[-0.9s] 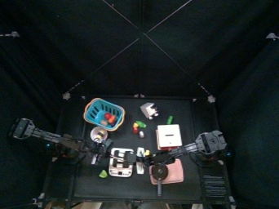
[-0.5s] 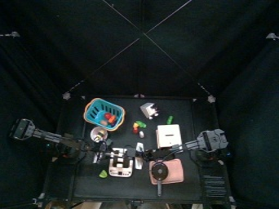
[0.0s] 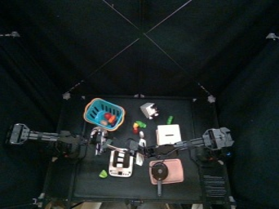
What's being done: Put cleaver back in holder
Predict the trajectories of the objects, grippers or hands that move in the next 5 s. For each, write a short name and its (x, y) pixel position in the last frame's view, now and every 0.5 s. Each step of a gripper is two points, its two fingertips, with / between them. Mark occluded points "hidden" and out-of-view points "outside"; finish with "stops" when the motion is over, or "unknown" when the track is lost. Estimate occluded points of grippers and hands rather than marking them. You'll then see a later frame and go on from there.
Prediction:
toy cleaver: (119, 149) (125, 142) (134, 128) (146, 114) (151, 109) (152, 110) (152, 109) (152, 109) (151, 109) stops
robot's left gripper: (116, 139)/(115, 150) (113, 133)/(112, 144) stops
robot's right gripper: (128, 157)/(129, 155) (134, 148)/(135, 147) (142, 135)/(144, 133) (153, 121)/(154, 120) (159, 117)/(160, 116) (160, 118)/(161, 118) (160, 118)/(161, 117) (159, 118)/(161, 117) (158, 116)/(159, 115) (155, 113)/(157, 112) (154, 112)/(160, 108)

